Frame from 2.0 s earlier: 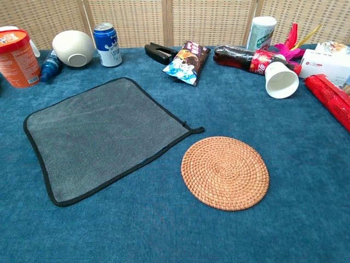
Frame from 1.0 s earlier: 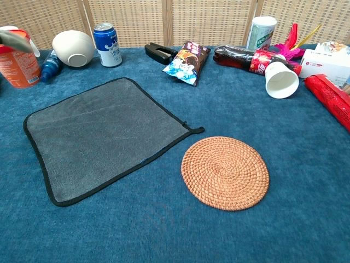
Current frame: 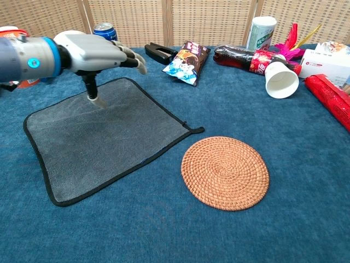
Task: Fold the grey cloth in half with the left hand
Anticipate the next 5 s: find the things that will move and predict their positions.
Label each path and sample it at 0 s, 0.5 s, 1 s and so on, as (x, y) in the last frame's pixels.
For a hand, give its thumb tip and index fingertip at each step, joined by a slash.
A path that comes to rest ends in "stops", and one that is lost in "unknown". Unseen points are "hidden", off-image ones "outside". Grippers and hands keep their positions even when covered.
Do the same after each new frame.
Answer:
five-fingered robot hand: (106, 106)/(144, 73) (125, 108)/(159, 85) (136, 106)/(157, 93) (141, 107)/(157, 96) (142, 108)/(154, 99) (141, 108)/(151, 100) (142, 106)/(151, 98) (142, 106)/(151, 99) (140, 106)/(151, 98) (138, 102)/(159, 90) (141, 108)/(159, 98)

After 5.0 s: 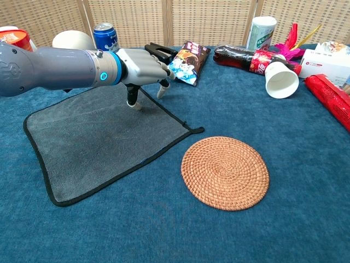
grey cloth with blue underside: (101, 137) (101, 137) (101, 137) (101, 137) (100, 137) (97, 139) (88, 144) (84, 146) (78, 148) (73, 148) (71, 148)
five-fingered robot hand: (141, 108)/(159, 98) (138, 109)/(150, 99) (141, 105)/(150, 98) (144, 100)/(149, 96) (141, 101)/(145, 96) (121, 104)/(126, 99) (92, 113)/(97, 108) (80, 123)/(85, 118) (63, 130)/(68, 125) (45, 142)/(50, 138) (42, 144)/(48, 140)

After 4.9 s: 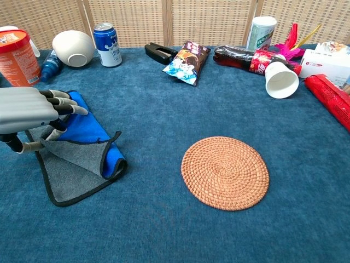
grey cloth with blue underside: (71, 148) (71, 148) (71, 148) (65, 148) (63, 148) (63, 148) (63, 148) (63, 150) stops
five-fingered robot hand: (43, 145)/(46, 140) (42, 144)/(54, 138) (31, 145)/(43, 141) (25, 144)/(43, 139) (36, 140)/(59, 132) (59, 145)/(81, 137) (61, 161)/(82, 155) (33, 172)/(52, 169) (25, 161)/(58, 151) (11, 141)/(29, 117) (0, 129)/(5, 96)

